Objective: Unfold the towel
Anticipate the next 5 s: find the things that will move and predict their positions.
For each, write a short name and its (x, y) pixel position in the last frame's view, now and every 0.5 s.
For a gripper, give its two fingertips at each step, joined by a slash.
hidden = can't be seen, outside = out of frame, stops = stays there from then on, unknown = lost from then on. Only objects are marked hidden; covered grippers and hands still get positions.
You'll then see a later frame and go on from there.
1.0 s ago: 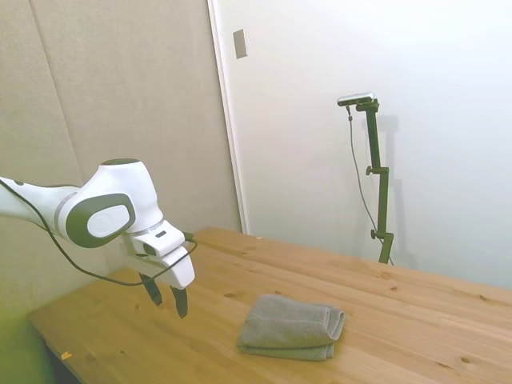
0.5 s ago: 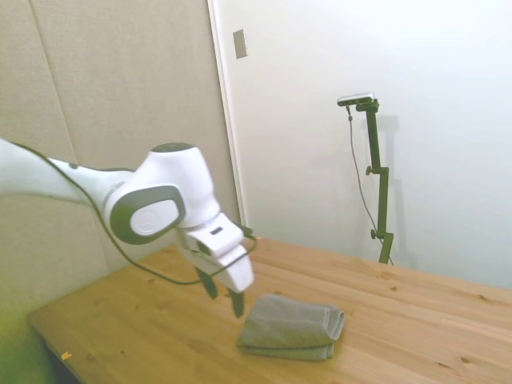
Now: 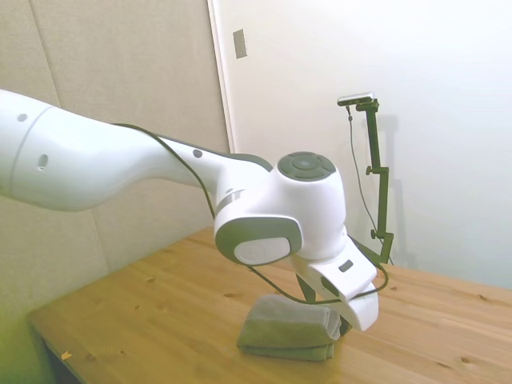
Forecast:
gray towel: (291, 327) (291, 327) (291, 327) (291, 327) (291, 327) (288, 327) (284, 325) (274, 314) (266, 312) (258, 311) (252, 310)
gripper: (344, 331)/(314, 302) (327, 338)/(300, 305) (336, 349)/(309, 315) (336, 349)/(311, 315) (330, 341)/(315, 322) (318, 338)/(311, 329) (298, 300)/(298, 300) (233, 260)/(233, 260) (216, 243)/(216, 243) (200, 254)/(200, 254) (219, 250)/(211, 249)

